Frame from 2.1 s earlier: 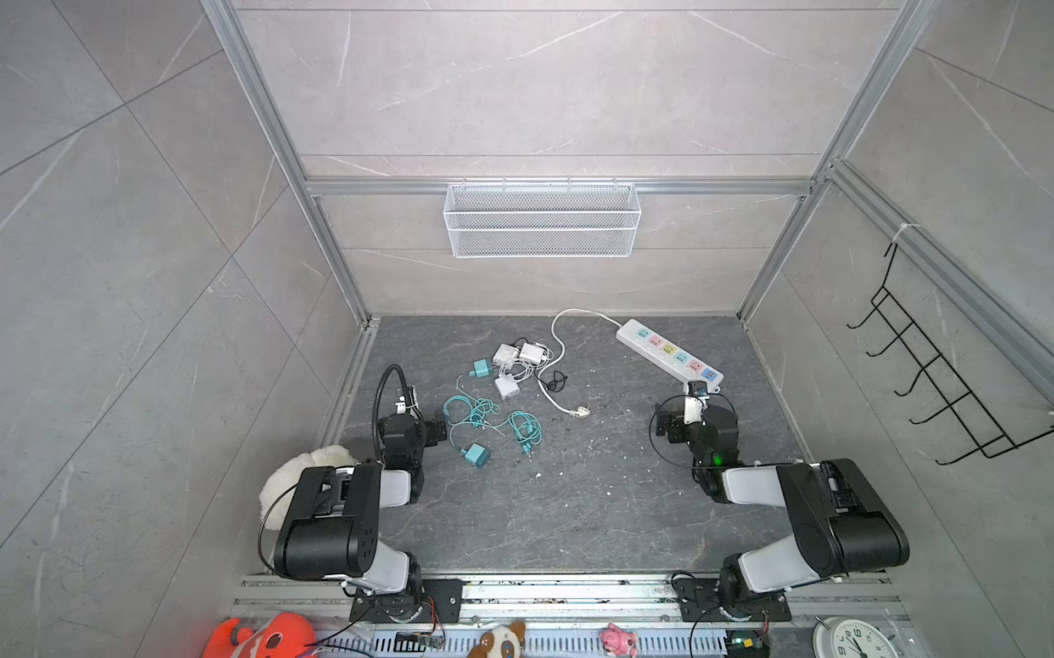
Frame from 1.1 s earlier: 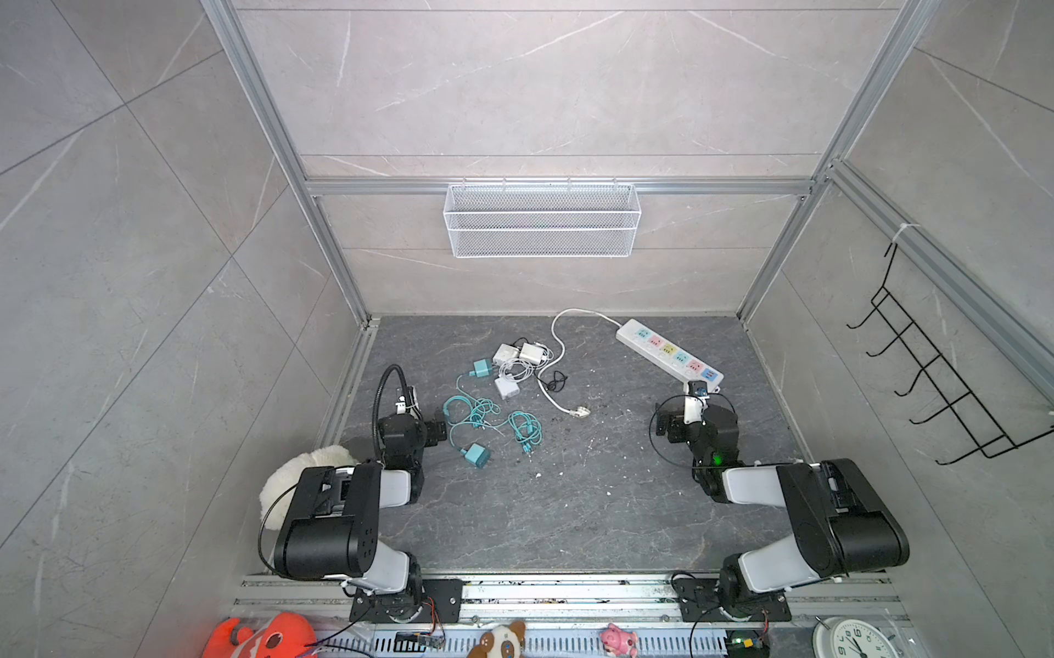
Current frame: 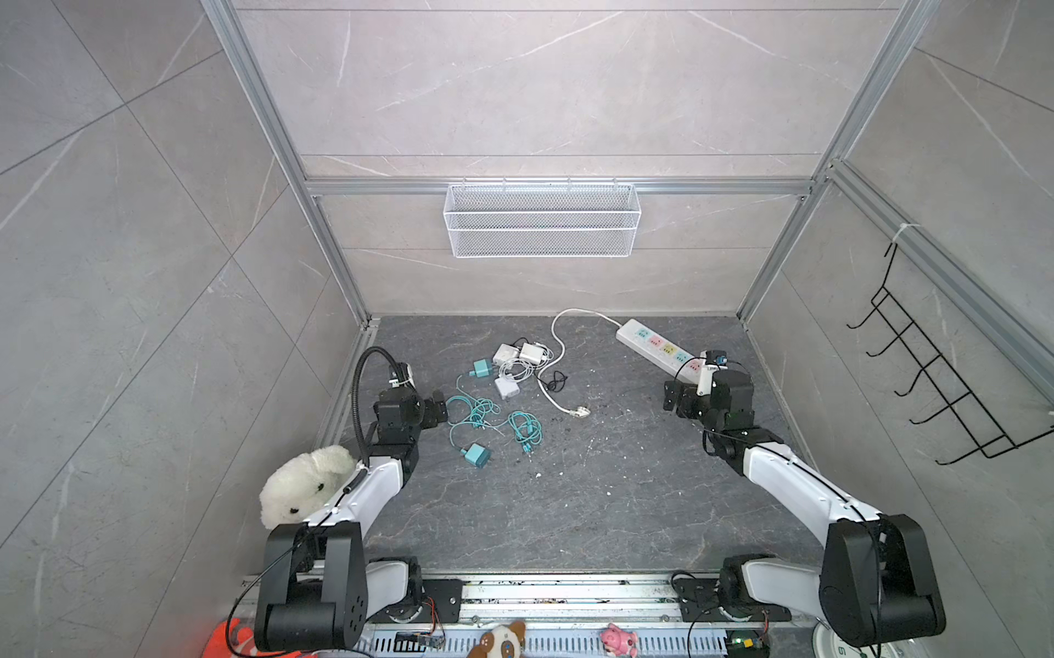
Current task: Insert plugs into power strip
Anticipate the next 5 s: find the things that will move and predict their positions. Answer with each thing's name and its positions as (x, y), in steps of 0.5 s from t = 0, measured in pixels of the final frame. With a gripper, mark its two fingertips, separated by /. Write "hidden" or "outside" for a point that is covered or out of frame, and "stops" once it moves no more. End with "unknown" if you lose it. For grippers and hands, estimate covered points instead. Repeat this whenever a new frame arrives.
robot's left gripper: (396, 401)/(437, 394) (450, 391)/(490, 389) (490, 382)/(529, 385) (494, 379)/(531, 382) (475, 386)/(514, 387) (459, 397)/(499, 396) (456, 399)/(496, 397) (456, 407)/(496, 403) stops
robot's right gripper: (666, 383)/(705, 388) (643, 408)/(684, 413) (644, 406)/(686, 413) (619, 376)/(657, 384) (644, 344)/(679, 357) (645, 339)/(678, 353) (649, 335)/(679, 352) (658, 327)/(684, 349) (660, 324)/(679, 352) (655, 323)/(672, 351) (648, 305)/(659, 336)

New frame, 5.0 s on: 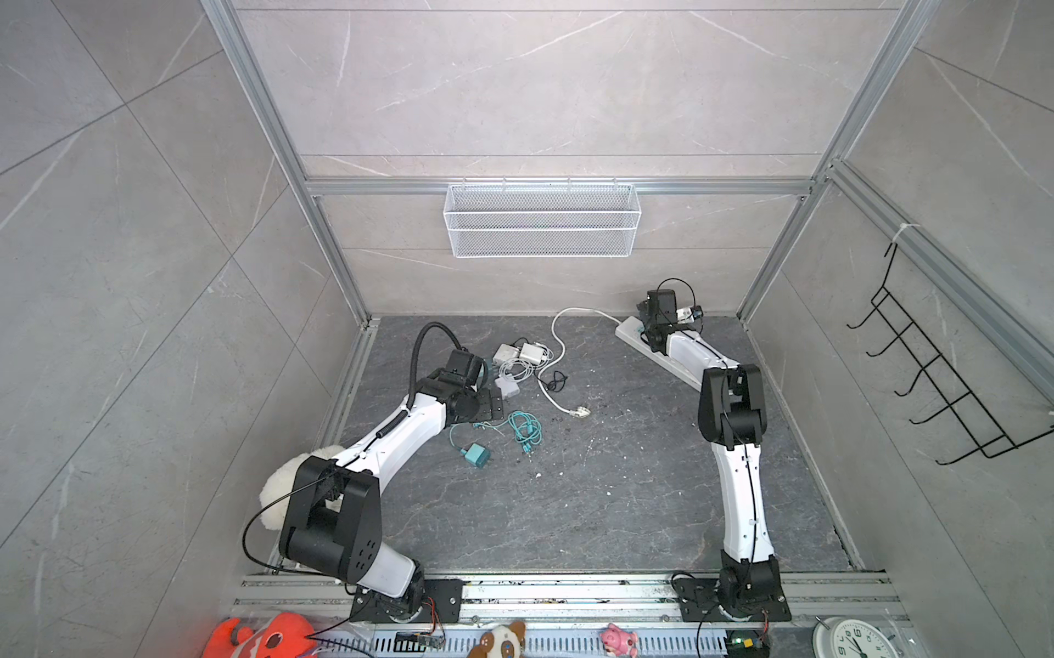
robot's left gripper: (457, 413)/(496, 408) (458, 415)/(498, 409) (468, 413)/(505, 408) (535, 393)/(560, 395) (565, 411)/(590, 413) (566, 412)/(592, 408) (558, 417)/(577, 415) (529, 425)/(548, 421) stops
robot's right gripper: (648, 305)/(659, 336) (653, 300)/(657, 330) (662, 300)/(667, 331) (670, 323)/(684, 354) (674, 336)/(692, 366) (670, 341)/(692, 369) (670, 356)/(694, 383) (682, 355)/(707, 383) (701, 339)/(722, 370) (710, 348)/(726, 379) (680, 352)/(697, 379)

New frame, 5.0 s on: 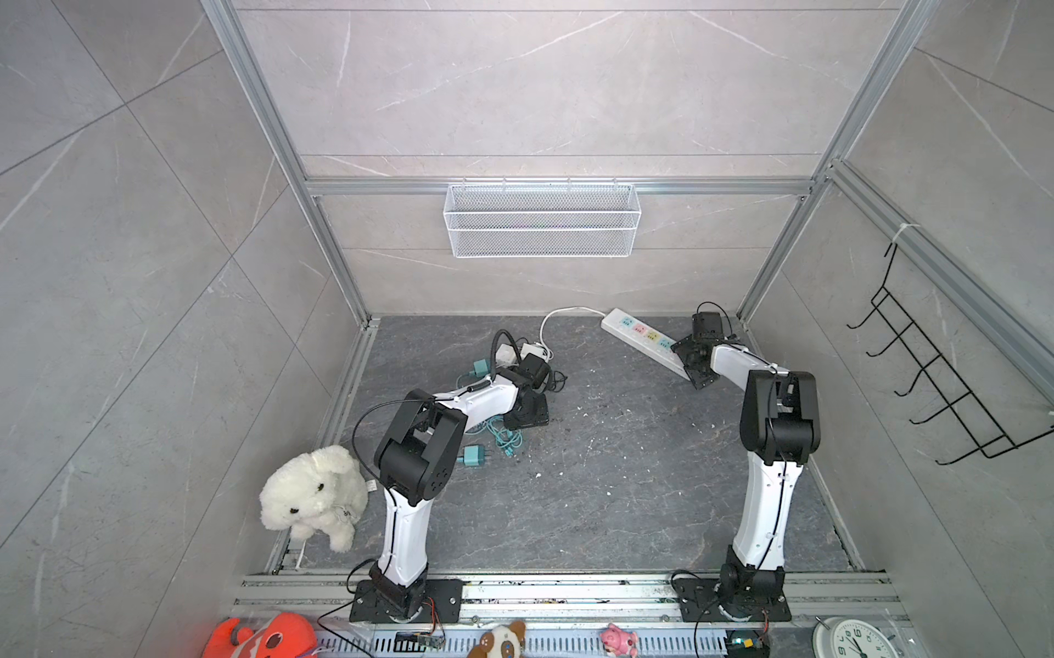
robot's left gripper: (522, 424)/(540, 421) (519, 421)/(537, 418) (516, 425)/(517, 425) (491, 448)/(492, 448) (481, 446)/(483, 446) (490, 439)/(496, 439) (516, 405)/(527, 405) (564, 364)/(575, 365) (568, 355)/(581, 355) (538, 345)/(552, 344) (537, 371)/(550, 372)
robot's right gripper: (680, 352)/(697, 379) (640, 378)/(667, 397) (620, 314)/(654, 324) (649, 328)/(679, 342) (651, 323)/(680, 340) (648, 331)/(675, 349) (651, 327)/(673, 351) (655, 325)/(672, 352) (653, 327)/(671, 352) (634, 350)/(654, 373) (636, 356)/(657, 379)

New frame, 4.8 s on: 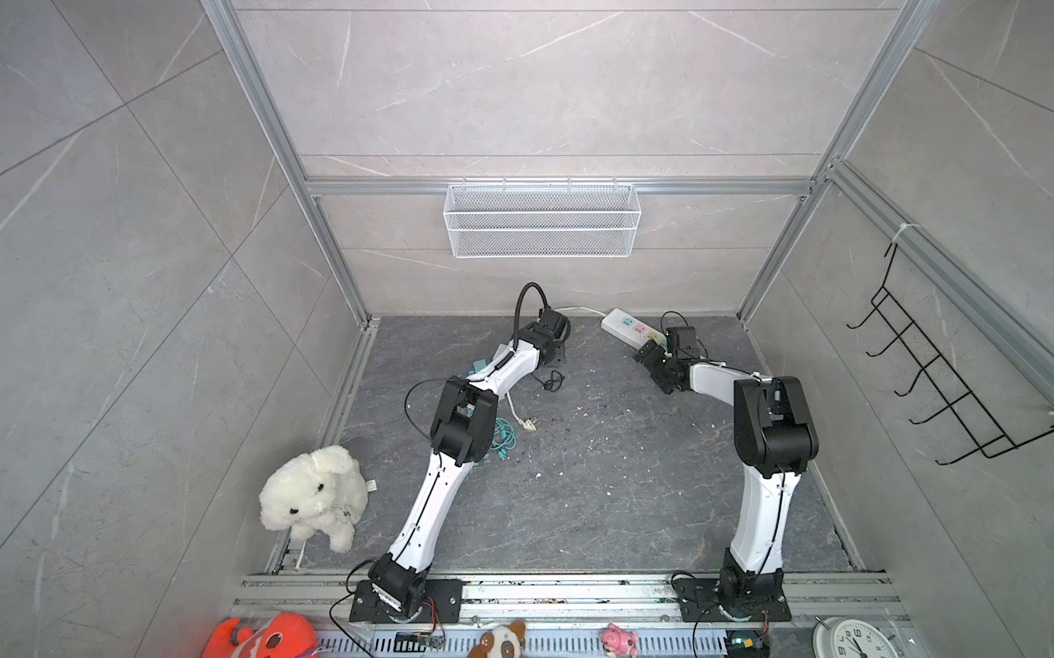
white power strip: (652, 344) (652, 344) (652, 344) (653, 344) (654, 344) (646, 354) (627, 362) (614, 366) (613, 375) (611, 424) (605, 444)
small black cable: (552, 382) (548, 382) (547, 380) (544, 385) (542, 389) (517, 429) (489, 446) (479, 450) stops
robot's left gripper: (542, 356)/(554, 356) (538, 363)/(551, 364) (537, 357)/(549, 359) (543, 358)/(546, 359) (537, 377)/(540, 377) (502, 413)/(505, 413) (475, 428)/(477, 428) (459, 431)/(461, 431) (452, 428)/(465, 424) (463, 413)/(480, 409) (489, 408)/(503, 405)
robot's right gripper: (635, 354)/(656, 377) (635, 357)/(657, 380) (634, 358)/(656, 380) (633, 359)/(655, 381) (639, 369)/(665, 390) (655, 366)/(684, 387) (619, 323)/(650, 337) (606, 330)/(637, 340) (601, 348)/(631, 356) (601, 399)/(635, 407) (593, 423)/(625, 435)

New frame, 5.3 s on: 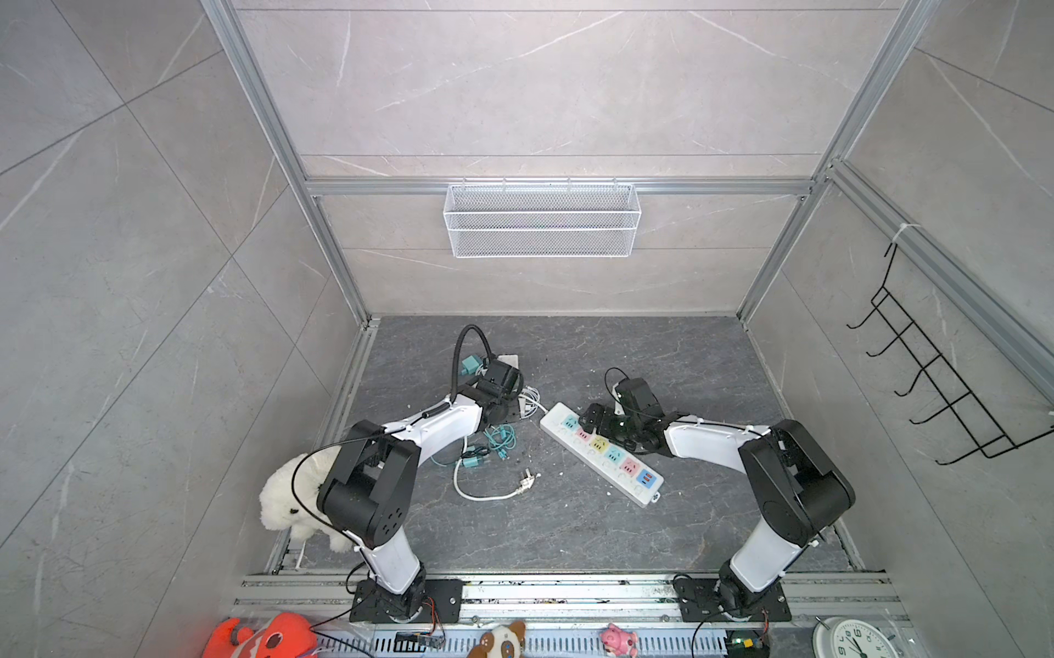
robot's right gripper: (580, 423)/(609, 436) (580, 426)/(612, 436) (602, 432)/(639, 442) (605, 440)/(643, 450) (603, 441)/(640, 451) (600, 438)/(637, 447) stops

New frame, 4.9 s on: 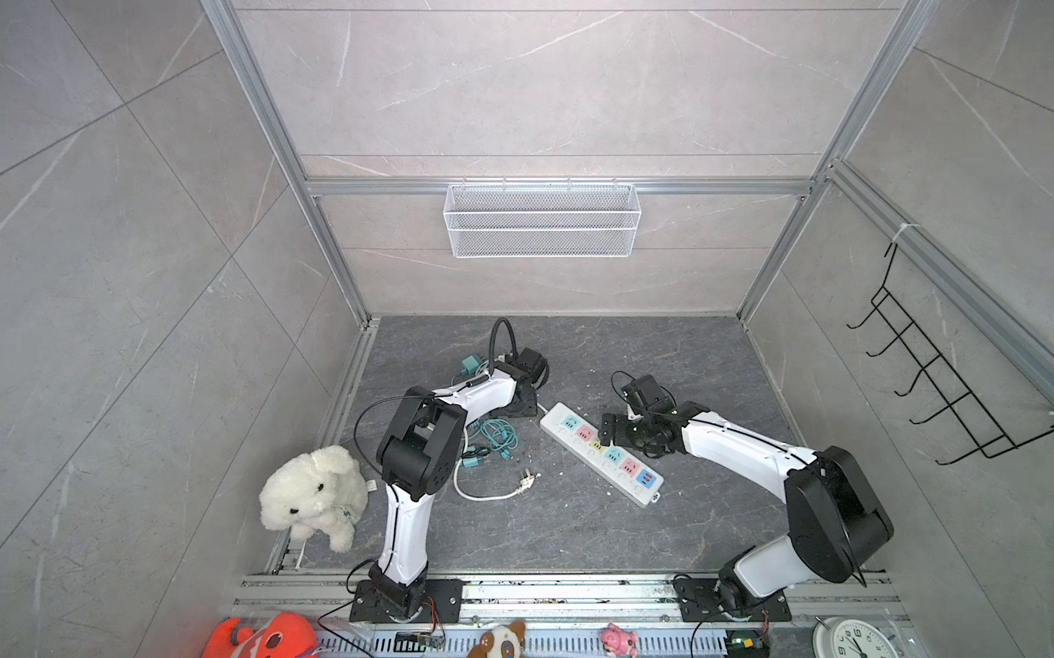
white charger with coiled cable: hidden hidden hidden (544, 400) (566, 402) stops
robot's left gripper: (498, 410)/(524, 409) (498, 413)/(520, 411) (474, 432)/(498, 431) (526, 412)/(549, 410) (552, 410)/(573, 408) (558, 417)/(578, 415) stops
robot's right gripper: (599, 435)/(637, 440) (600, 434)/(637, 439) (595, 435)/(632, 440) (598, 418)/(630, 426) (589, 418)/(608, 427) (577, 405)/(593, 412) (576, 404)/(592, 411) (568, 401)/(584, 408) (564, 399)/(578, 406) stops

